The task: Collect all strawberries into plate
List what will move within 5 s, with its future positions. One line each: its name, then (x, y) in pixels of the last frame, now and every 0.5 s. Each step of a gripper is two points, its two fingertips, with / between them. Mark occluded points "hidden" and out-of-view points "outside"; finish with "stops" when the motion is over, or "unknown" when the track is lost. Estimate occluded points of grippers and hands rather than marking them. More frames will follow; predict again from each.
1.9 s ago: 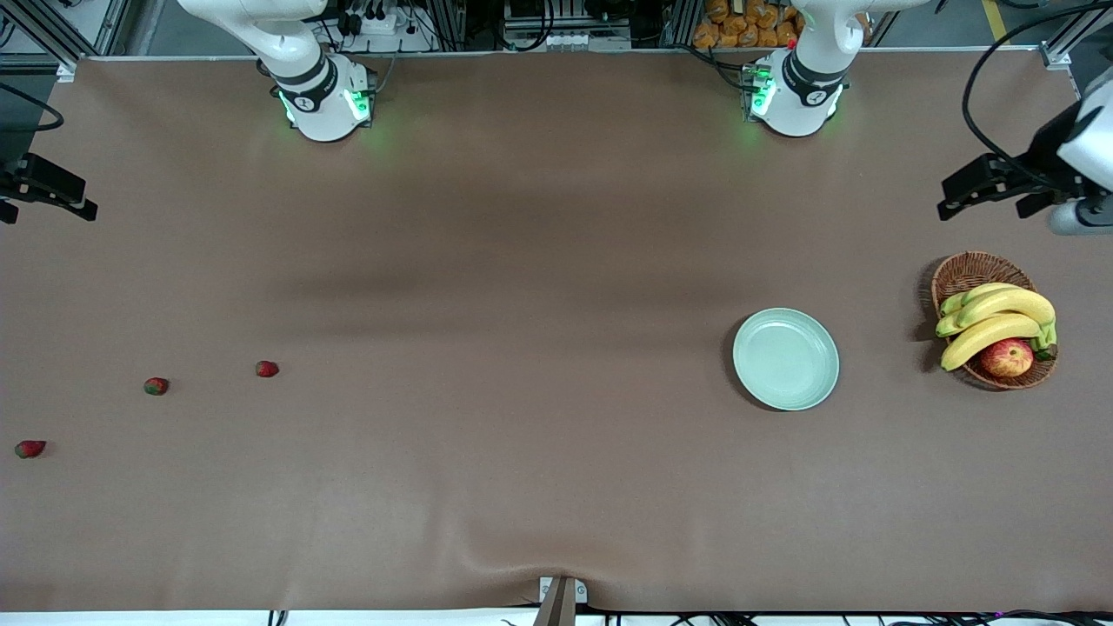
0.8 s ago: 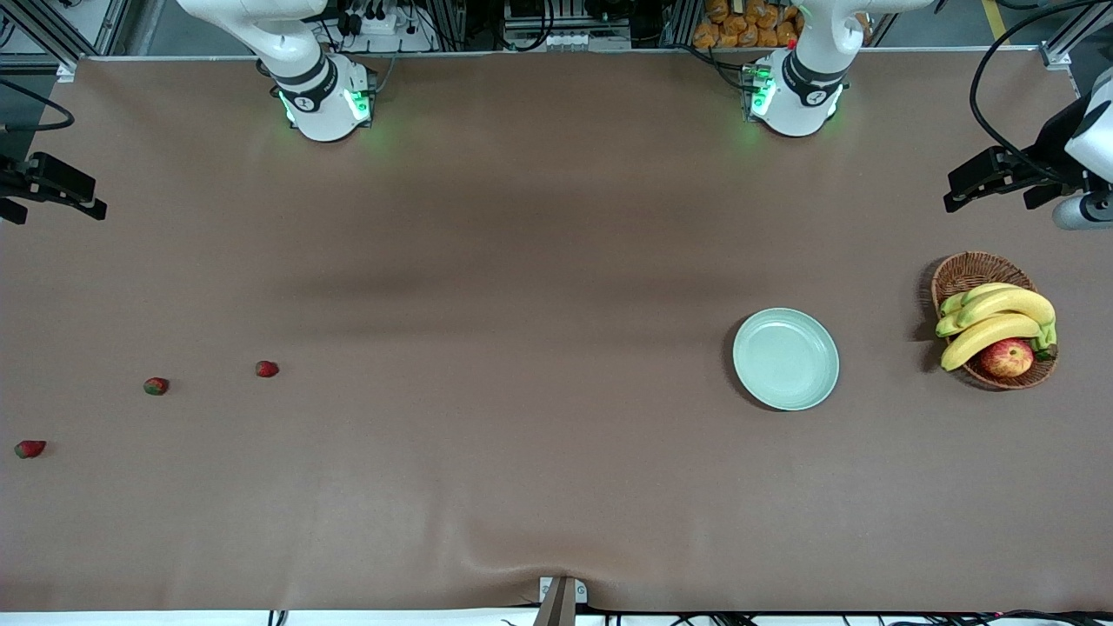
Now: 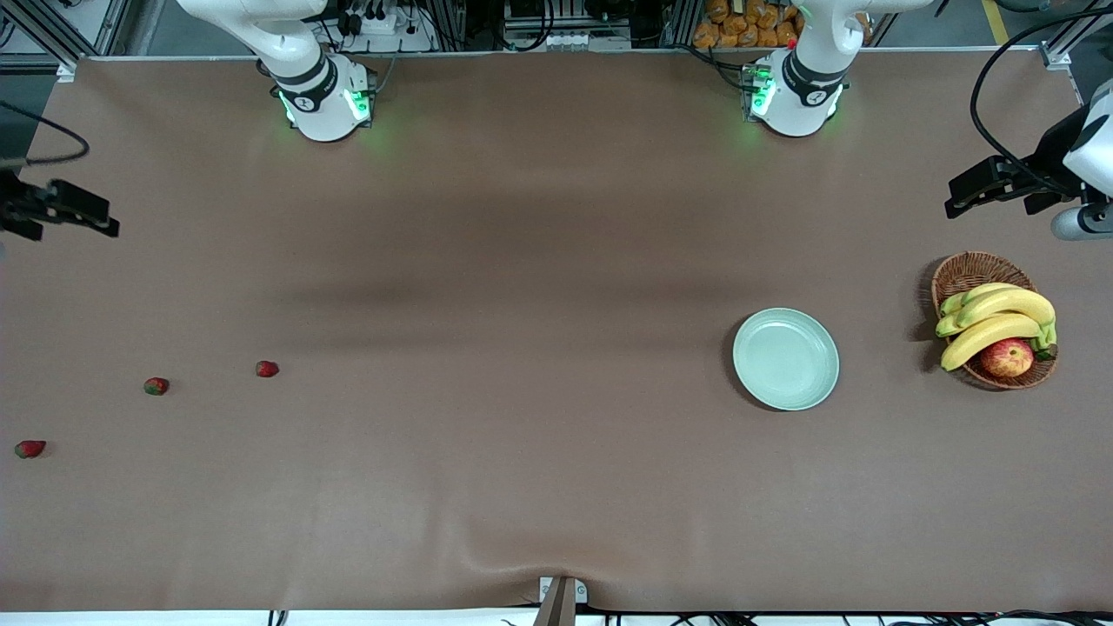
robot's left gripper: (950, 212)/(1023, 208) (977, 205)/(1053, 200) (963, 204)/(1039, 201) (963, 204)/(1038, 201) (962, 204)/(1038, 201) (960, 206)/(1035, 203) (956, 210)/(1030, 207) stops
robot's right gripper: (46, 236)/(117, 232) (97, 298)/(160, 294) (167, 344)/(219, 331) (212, 363)/(254, 335) (241, 376)/(273, 339) (249, 381)/(279, 344) (252, 384)/(278, 352) (259, 376)/(270, 363) (251, 388)/(261, 373) (343, 392)/(351, 375) (477, 343)/(488, 329)

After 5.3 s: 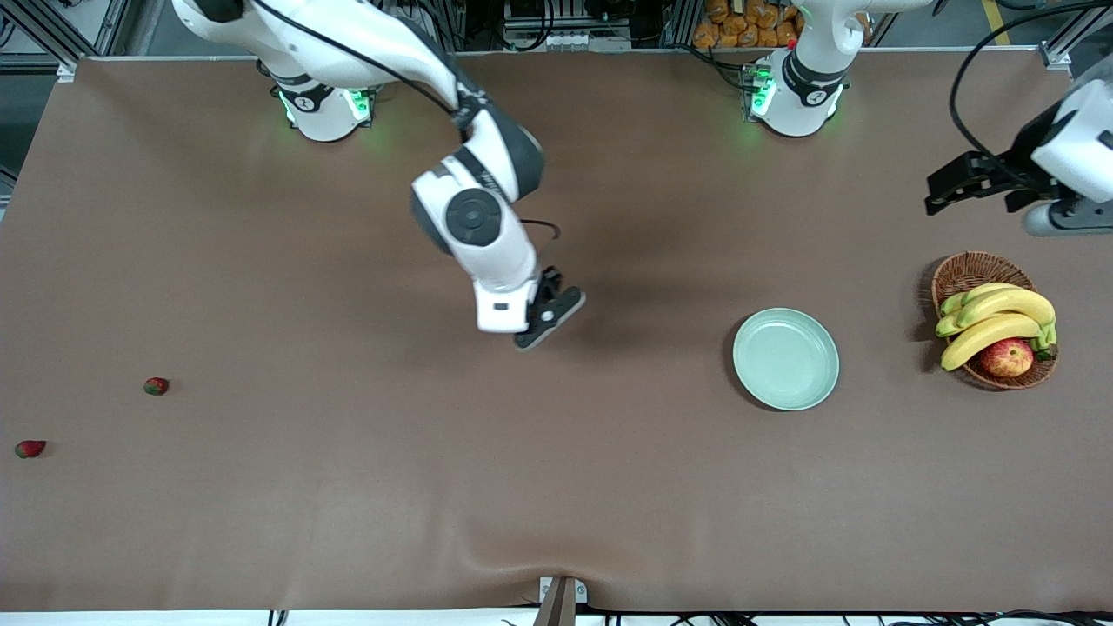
robot's left gripper: (931, 209)/(1005, 206) (880, 231)/(951, 228) (817, 269)/(883, 265) (746, 300)/(806, 294) (695, 309)/(753, 299) (643, 316)/(697, 301) (617, 321)/(666, 302) (594, 324)/(632, 295) (590, 334)/(618, 300) (594, 330)/(618, 296) (598, 323)/(612, 301)
robot's right gripper: (529, 323)/(542, 311) (593, 304)/(607, 296) (593, 313)/(607, 307) (585, 326)/(622, 313) (497, 346)/(549, 333) (308, 386)/(362, 375) (163, 408)/(214, 396) (104, 407)/(152, 398) (128, 400)/(173, 393) (126, 389)/(171, 384) (141, 386)/(167, 383)

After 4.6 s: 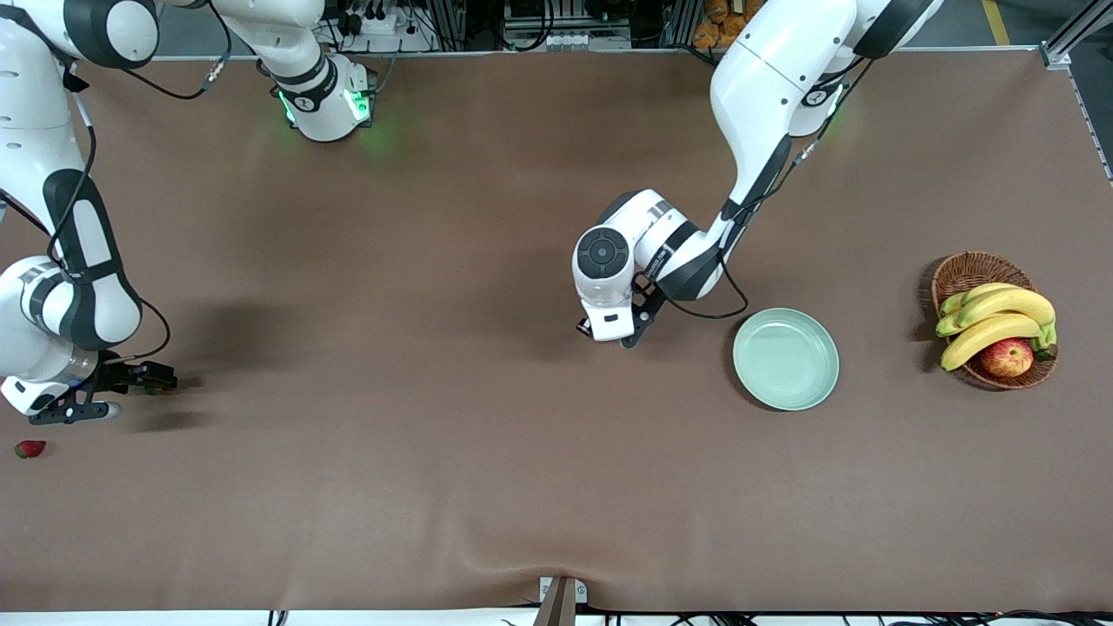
robot's left gripper: (595, 326)/(614, 298) (597, 324)/(612, 302) (600, 323)/(608, 311) (659, 346)/(668, 333) (759, 346)/(770, 334) (790, 348)/(801, 338) (797, 362)/(825, 339) (776, 362)/(815, 332) (754, 359)/(791, 328) (704, 356)/(736, 321) (632, 364)/(660, 327)
robot's right gripper: (126, 388)/(171, 382) (143, 385)/(167, 382) (149, 383)/(164, 381) (156, 394)/(171, 388) (269, 390)/(283, 379) (436, 359)/(451, 349) (530, 340)/(545, 333) (584, 323)/(598, 317) (584, 332)/(597, 326) (570, 354)/(610, 339) (513, 382)/(562, 368)

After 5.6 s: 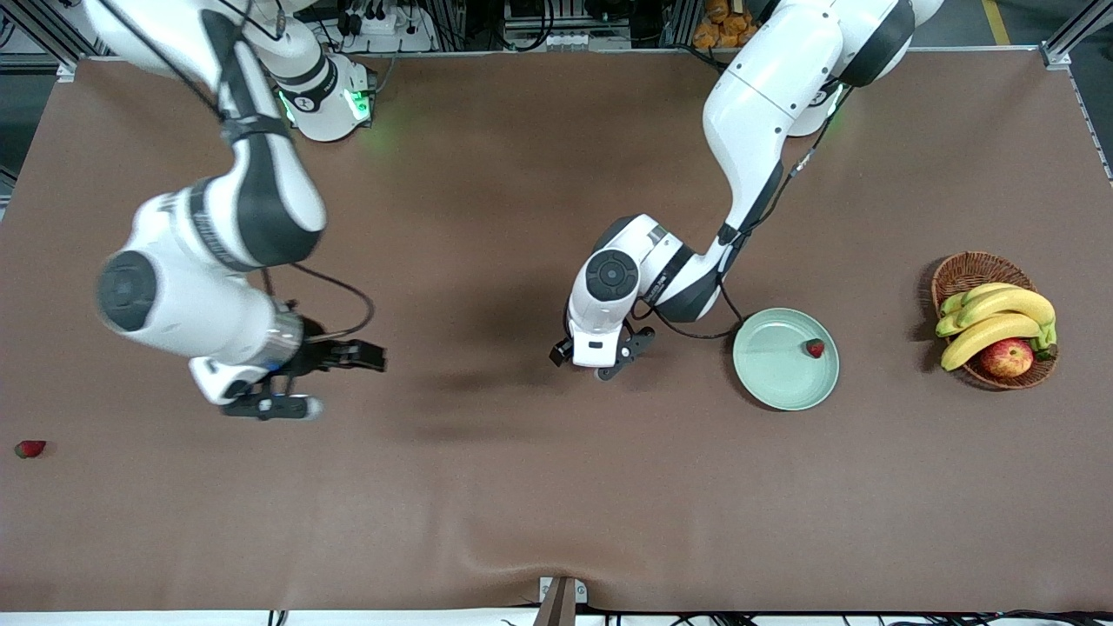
robot's left gripper: (565, 357)/(597, 327) (580, 352)/(605, 332) (578, 344)/(598, 328) (583, 347)/(595, 338) (664, 371)/(677, 360) (737, 364)/(751, 355) (769, 353)/(784, 346) (765, 357)/(802, 341) (744, 363)/(790, 342) (694, 359)/(737, 334) (671, 365)/(713, 339)
robot's right gripper: (337, 365)/(388, 365) (176, 378)/(223, 382) (101, 395)/(152, 392) (37, 412)/(94, 401) outside/(45, 409) outside/(45, 429) outside/(34, 446) outside/(45, 446) (2, 452)/(49, 448) (9, 453)/(48, 449) (18, 455)/(39, 452)

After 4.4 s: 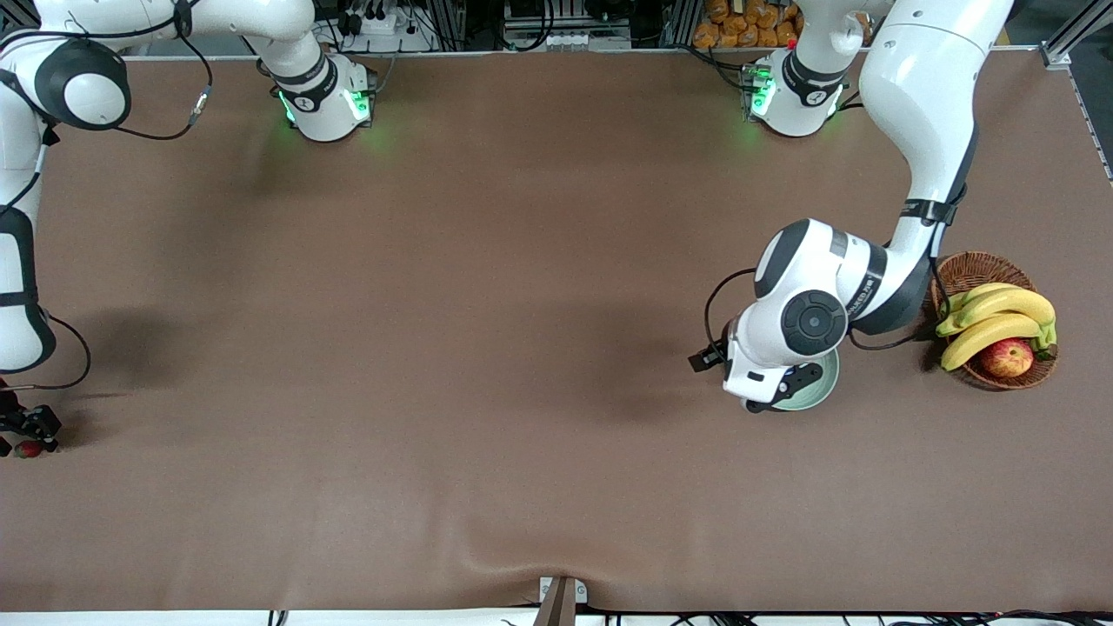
red strawberry: (30, 449) (27, 459) (24, 470) (33, 477) (77, 471) (184, 466) hidden hidden hidden hidden hidden
robot's left gripper: (702, 358)/(745, 334) (673, 364)/(715, 338) (681, 377)/(724, 348) (731, 371)/(777, 341) (843, 332)/(899, 308) (939, 275)/(1007, 265) (935, 264)/(1001, 257) (921, 261)/(986, 255) (917, 262)/(981, 257) (909, 263)/(972, 258) (826, 286)/(887, 288)
robot's right gripper: (6, 452)/(50, 448) (18, 455)/(39, 452) (13, 470)/(35, 465) (27, 488)/(49, 481) (67, 481)/(87, 471) (178, 478)/(193, 464) (334, 468)/(346, 453) (453, 447)/(465, 433) (533, 425)/(545, 412) (568, 405)/(581, 393) (573, 402)/(593, 384)

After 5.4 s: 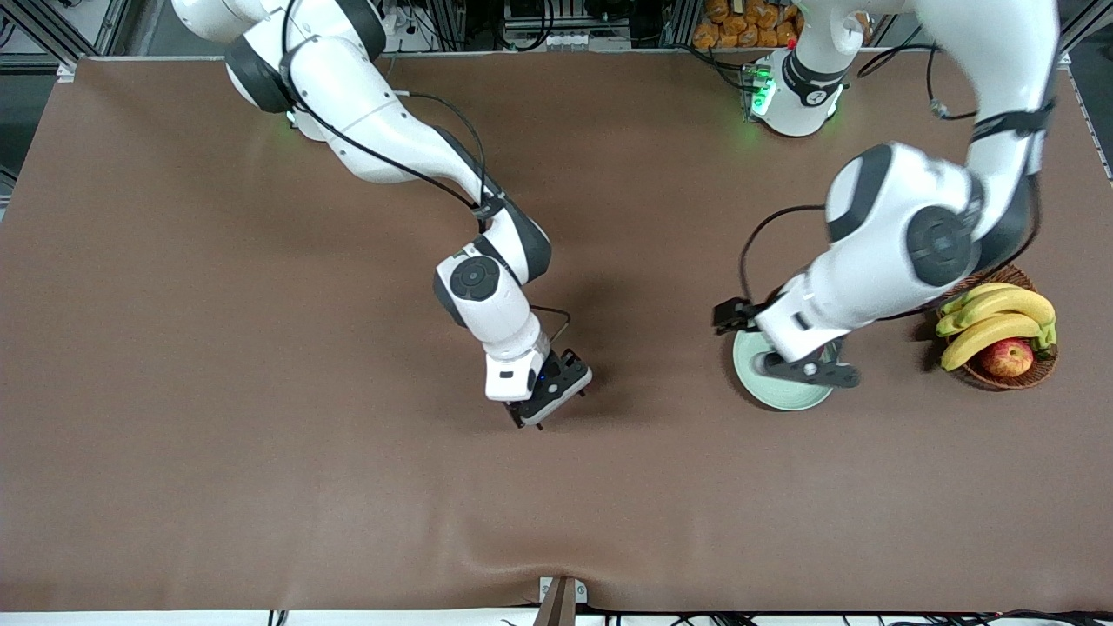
robot's left gripper: (722, 330)/(777, 339) (618, 359)/(667, 367) (583, 380)/(630, 392) (569, 379)/(612, 393) (570, 382)/(609, 394) (570, 382)/(607, 394) (564, 379)/(601, 391) (570, 382)/(587, 387) (583, 394)/(598, 398) (696, 372)/(714, 375) (759, 358)/(777, 361)
robot's right gripper: (542, 425)/(580, 394) (421, 430)/(472, 404) (246, 374)/(307, 359) (76, 279)/(141, 280) (24, 216)/(90, 220) (36, 210)/(102, 216) (45, 203)/(112, 212) (48, 198)/(116, 206) (50, 197)/(116, 205) (54, 194)/(120, 201) (62, 194)/(129, 200)

